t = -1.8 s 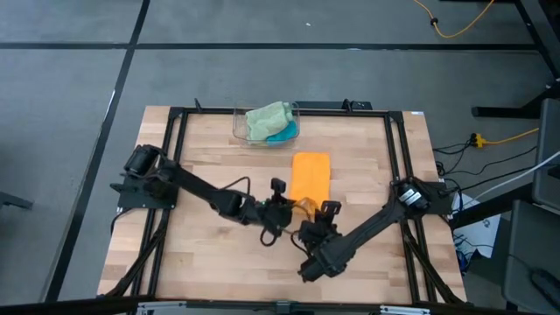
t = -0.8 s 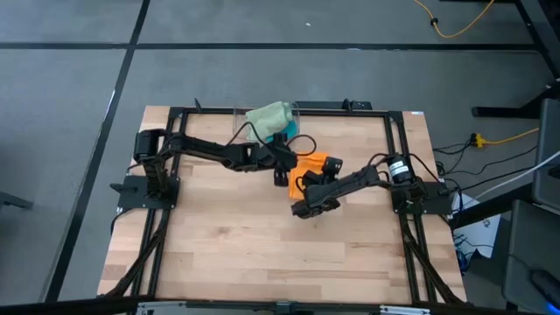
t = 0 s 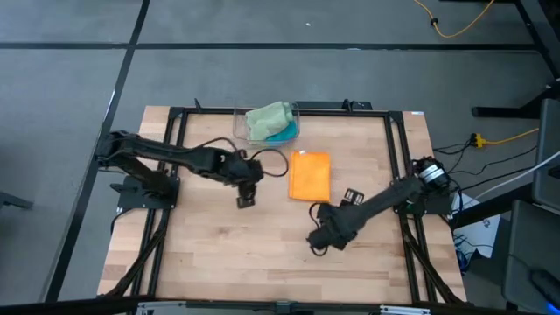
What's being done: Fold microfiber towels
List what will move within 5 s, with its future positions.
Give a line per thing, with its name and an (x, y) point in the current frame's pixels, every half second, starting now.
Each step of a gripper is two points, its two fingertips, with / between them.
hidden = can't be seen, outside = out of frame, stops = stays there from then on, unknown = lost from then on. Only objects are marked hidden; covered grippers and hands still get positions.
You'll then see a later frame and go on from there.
orange microfiber towel: (309, 176) (309, 176) (309, 176) (309, 176) (309, 176) (309, 176) (310, 187) (310, 202) (306, 205) stops
robot's left gripper: (255, 178)/(256, 185) (277, 192)/(277, 200) (294, 197)/(293, 205) (296, 192)/(295, 203) (296, 193)/(294, 204) (296, 190)/(296, 201) (295, 194)/(295, 198) (287, 234)/(287, 234) (288, 224)/(288, 224) (289, 197)/(289, 198) (288, 186)/(289, 192)
robot's right gripper: (345, 219)/(349, 210) (325, 218)/(327, 209) (331, 216)/(333, 207) (325, 213)/(327, 205) (321, 211)/(325, 197) (323, 203)/(326, 191) (322, 200)/(323, 197) (316, 233)/(316, 232) (312, 230)/(312, 229) (311, 208)/(311, 207) (319, 204)/(323, 197)

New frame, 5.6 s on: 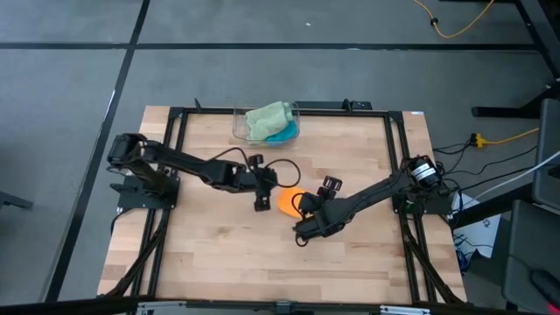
orange microfiber towel: (301, 205) (301, 204) (302, 203) (302, 202) (301, 198) (298, 195) (289, 166) (278, 129) (270, 102) (270, 111) (270, 120)
robot's left gripper: (274, 179)/(275, 186) (251, 170)/(252, 177) (218, 152)/(222, 159) (218, 153)/(222, 159) (216, 156)/(220, 162) (218, 154)/(223, 160) stops
robot's right gripper: (318, 199)/(321, 192) (304, 218)/(304, 210) (293, 218)/(298, 206) (294, 222)/(297, 207) (299, 210)/(304, 197) (298, 203)/(299, 200) (297, 178)/(297, 177) (283, 128)/(283, 127) (269, 105)/(269, 104) (266, 134)/(266, 132) (272, 134)/(272, 127)

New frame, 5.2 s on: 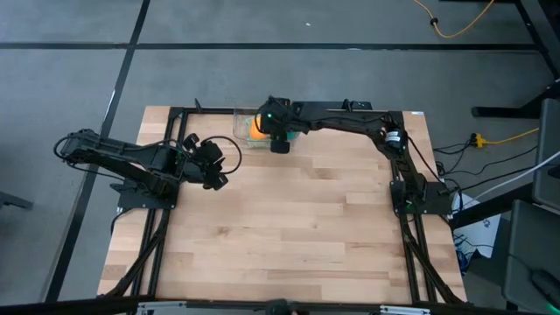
orange microfiber towel: (270, 123) (270, 123) (270, 123) (270, 123) (269, 124) (266, 125) (263, 125) (259, 125) stops
clear plastic container: (266, 125) (266, 125) (266, 125) (266, 125) (266, 125) (265, 125) (261, 126) (258, 127) stops
light green microfiber towel: (268, 123) (268, 123) (268, 123) (268, 123) (267, 124) (266, 124) (262, 125) (259, 125) stops
teal microfiber towel: (279, 130) (279, 130) (279, 130) (279, 130) (279, 130) (278, 131) (275, 131) (271, 131) stops
robot's left gripper: (220, 152)/(224, 158) (220, 154)/(224, 160) (213, 144)/(217, 151) (257, 116)/(261, 121) (293, 115)/(296, 120) (282, 122)/(286, 126) (283, 123)/(286, 127) (277, 107)/(281, 111) (268, 129)/(271, 133) (272, 115)/(276, 119) (257, 117)/(259, 122)
robot's right gripper: (271, 132)/(272, 122) (290, 147)/(294, 137) (313, 157)/(316, 145) (343, 154)/(349, 145) (347, 159)/(352, 150) (347, 166)/(351, 157) (347, 166)/(351, 157) (347, 166)/(351, 157) (347, 166)/(351, 157) (347, 166)/(351, 157) (345, 155)/(351, 146)

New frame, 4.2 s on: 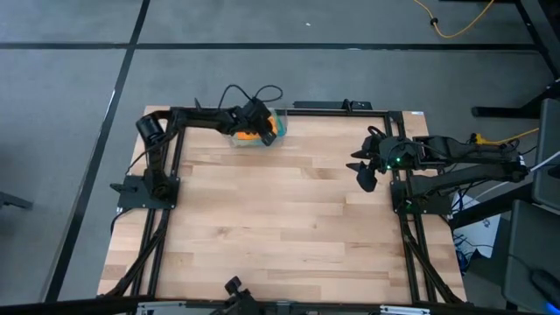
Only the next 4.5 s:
robot's left gripper: (267, 127)/(271, 131) (268, 109)/(272, 113) (248, 127)/(250, 133) (237, 146)/(238, 152) stops
robot's right gripper: (347, 166)/(351, 157) (347, 166)/(351, 157) (336, 168)/(338, 158) (340, 181)/(341, 170) (342, 174)/(346, 163) stops

